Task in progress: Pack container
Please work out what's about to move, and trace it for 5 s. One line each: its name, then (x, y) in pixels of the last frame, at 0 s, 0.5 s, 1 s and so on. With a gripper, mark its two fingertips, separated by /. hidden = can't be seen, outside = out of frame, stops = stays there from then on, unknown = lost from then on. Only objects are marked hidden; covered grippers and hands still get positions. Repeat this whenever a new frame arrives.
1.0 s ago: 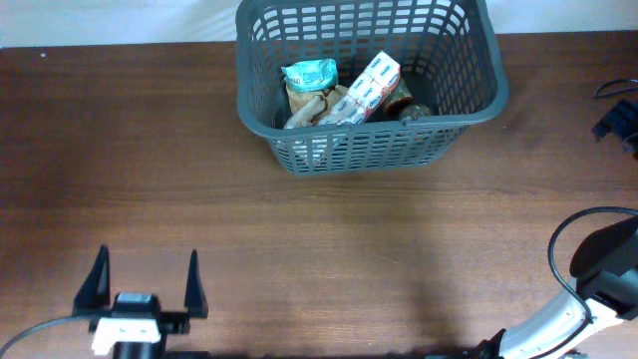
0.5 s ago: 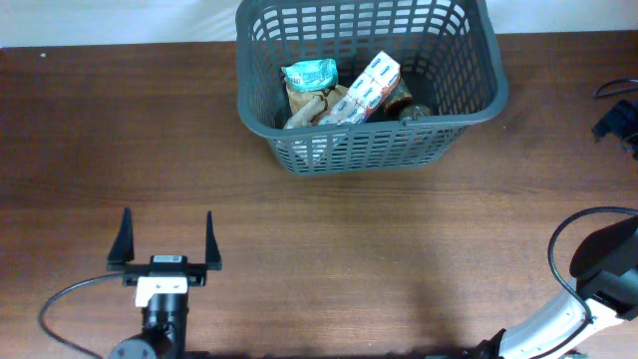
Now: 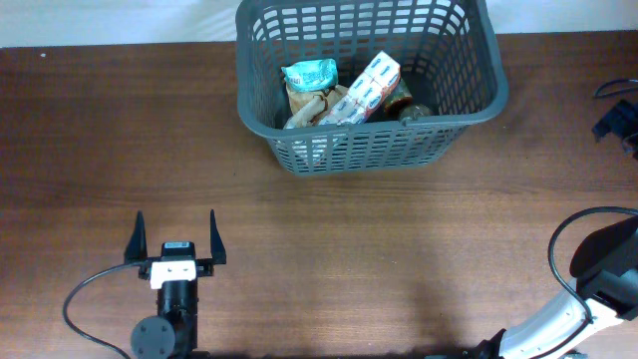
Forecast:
robot's left gripper: (148, 212)/(210, 211) (157, 223)/(213, 222) stops
robot's right gripper: (603, 142)/outside (603, 142)/outside (603, 142)/outside (603, 142)/outside (603, 142)/outside (603, 142)/outside (603, 142)/outside (635, 126)/outside outside (610, 106)/outside (571, 163)/outside

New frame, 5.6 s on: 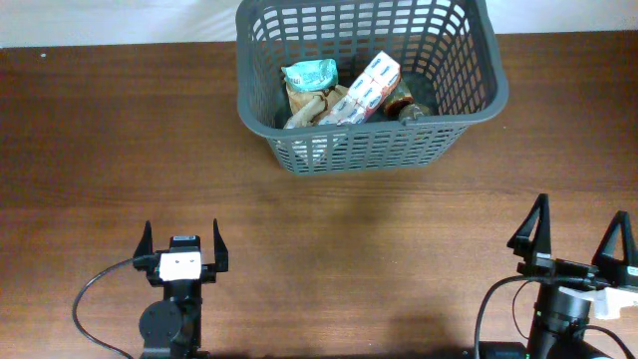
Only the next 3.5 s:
robot's right gripper: (547, 195)/(617, 210) (524, 196)/(590, 206) (491, 198)/(555, 202) (472, 204)/(531, 206) (464, 213)/(519, 214) stops

